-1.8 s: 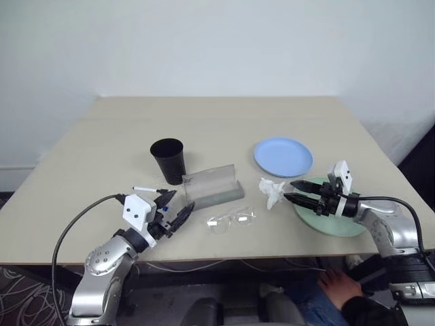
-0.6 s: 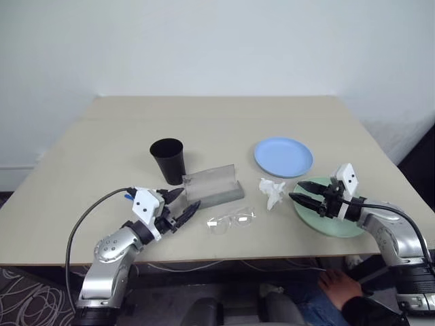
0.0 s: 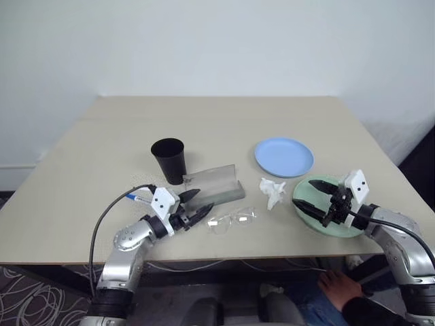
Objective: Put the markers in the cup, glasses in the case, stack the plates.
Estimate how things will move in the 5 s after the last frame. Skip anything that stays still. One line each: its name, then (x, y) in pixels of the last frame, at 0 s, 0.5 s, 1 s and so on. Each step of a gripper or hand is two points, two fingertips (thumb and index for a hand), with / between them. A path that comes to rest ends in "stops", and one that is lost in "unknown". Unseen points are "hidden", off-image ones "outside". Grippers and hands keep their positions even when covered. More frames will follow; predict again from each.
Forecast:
green plate: (331, 206) (331, 206) (331, 206) (331, 206) (332, 206) (334, 205) (337, 203) (345, 195) (342, 166) (310, 140) (285, 153)
left gripper: (200, 190)/(214, 202) (202, 189)/(216, 202) (204, 188)/(218, 201) (205, 185)/(219, 199) (206, 184)/(220, 198) (206, 185)/(220, 198) (206, 185)/(220, 198) (206, 185)/(220, 198) (206, 184)/(220, 197) stops
right gripper: (308, 181)/(292, 200) (307, 187)/(289, 206) (305, 192)/(287, 211) (304, 199)/(289, 217) (303, 206)/(291, 221) (301, 208)/(295, 218) (302, 206)/(298, 213) (307, 200)/(304, 206) (309, 179)/(306, 186) (295, 159)/(292, 165) (283, 162)/(274, 170)

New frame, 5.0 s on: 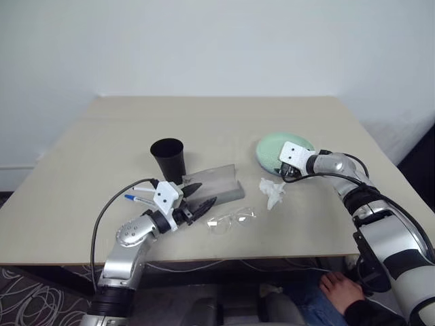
crumpled white tissue: (273, 192) (273, 192) (272, 192) (271, 189) (277, 158) (277, 152) (274, 161) stops
left gripper: (203, 183)/(217, 197) (202, 183)/(217, 197) (203, 181)/(218, 195) (203, 181)/(218, 194) (203, 181)/(217, 194) (201, 181)/(216, 194) (204, 171)/(215, 188) (220, 178)/(222, 198) (228, 197)/(225, 215) (231, 206)/(228, 222) (233, 208)/(231, 224)
right gripper: (283, 162)/(274, 170) (285, 147)/(271, 164) (280, 174)/(265, 187) (276, 187)/(267, 195) (280, 158)/(276, 163) (288, 140)/(279, 149) (282, 158)/(271, 175) (271, 174)/(260, 193) (271, 179)/(258, 197) (273, 179)/(258, 197) (271, 181)/(259, 202)

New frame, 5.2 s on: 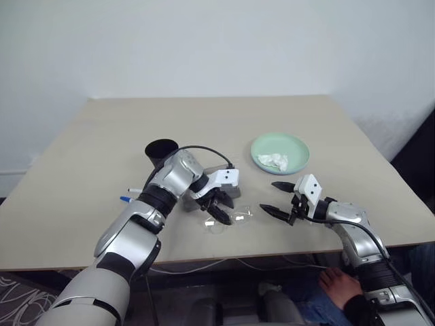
clear eyeglasses: (228, 219) (229, 218) (232, 216) (237, 213) (232, 171) (213, 174) (214, 186) (215, 194) (215, 194) (215, 195) hidden
left gripper: (233, 208)/(230, 225) (232, 211)/(231, 218) (233, 209)/(233, 214) (237, 205)/(237, 210) (232, 168)/(232, 171) (215, 170)/(215, 174) (215, 184)/(215, 187) (216, 185)/(216, 189) (216, 173)/(215, 176) (215, 160)/(215, 164) (215, 180)/(215, 184)
right gripper: (271, 183)/(260, 205) (269, 183)/(258, 205) (270, 182)/(258, 203) (273, 181)/(260, 202) (285, 170)/(273, 190) (281, 170)/(268, 191) (280, 171)/(268, 191) (279, 171)/(266, 192) (277, 172)/(264, 193) stops

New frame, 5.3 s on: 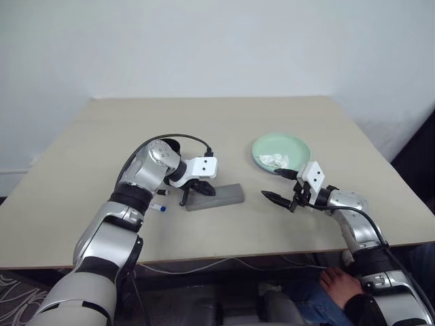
blue-capped marker: (144, 203) (144, 203) (144, 203) (144, 204) (147, 205) (173, 177) (189, 122) (170, 120) (168, 145) (170, 157) (171, 157)
left gripper: (215, 192)/(215, 196) (176, 196)/(172, 211) (154, 201)/(147, 221) (153, 203)/(146, 220) (158, 205)/(154, 214) (181, 172)/(181, 177) (190, 112)/(194, 116) (168, 109)/(174, 113) (162, 119)/(175, 126) (157, 129)/(170, 143) (150, 145)/(155, 167)
right gripper: (274, 170)/(261, 191) (267, 168)/(255, 189) (264, 168)/(253, 189) (264, 169)/(254, 191) (265, 171)/(254, 192) (265, 171)/(254, 192) (263, 171)/(253, 193) (261, 171)/(251, 193) (258, 171)/(249, 194) stops
human hand: (338, 268)/(327, 268) outside outside outside outside (353, 283)/(344, 283) outside outside outside outside outside

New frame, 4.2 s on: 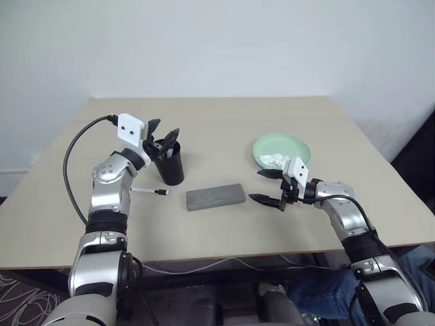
black-capped marker: (150, 191) (150, 191) (150, 191) (150, 191) (150, 191) (150, 191) (143, 201) (145, 201) (149, 199) stops
left gripper: (160, 120)/(179, 129) (154, 136)/(164, 153) (147, 152)/(148, 176) (151, 174)/(147, 200) (153, 183)/(150, 206) (156, 190)/(152, 212) (152, 201)/(150, 208) (153, 199)/(151, 204) (161, 196)/(159, 200) (170, 194)/(167, 198) (156, 183)/(154, 202)
right gripper: (257, 172)/(248, 195) (257, 172)/(248, 195) (257, 172)/(248, 195) (258, 172)/(249, 194) (264, 176)/(253, 199) (266, 178)/(255, 200) (265, 176)/(254, 198) (262, 174)/(251, 197) stops

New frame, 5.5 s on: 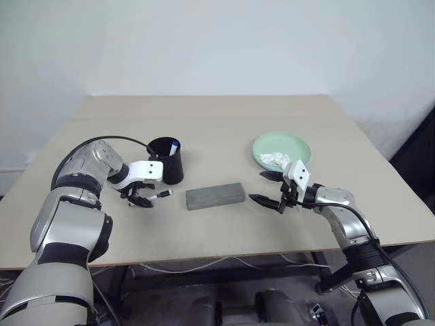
black-capped marker: (151, 198) (152, 200) (152, 204) (175, 178) (188, 117) (157, 108) (159, 122) (161, 132) hidden hidden hidden
left gripper: (155, 188)/(152, 207) (154, 198)/(153, 207) (152, 203)/(152, 208) (176, 177)/(176, 181) (187, 117)/(191, 122) (157, 109)/(162, 111) (158, 122)/(163, 124) (158, 132)/(168, 136) (155, 127)/(173, 134) (159, 139)/(178, 149) (170, 166)/(185, 181)

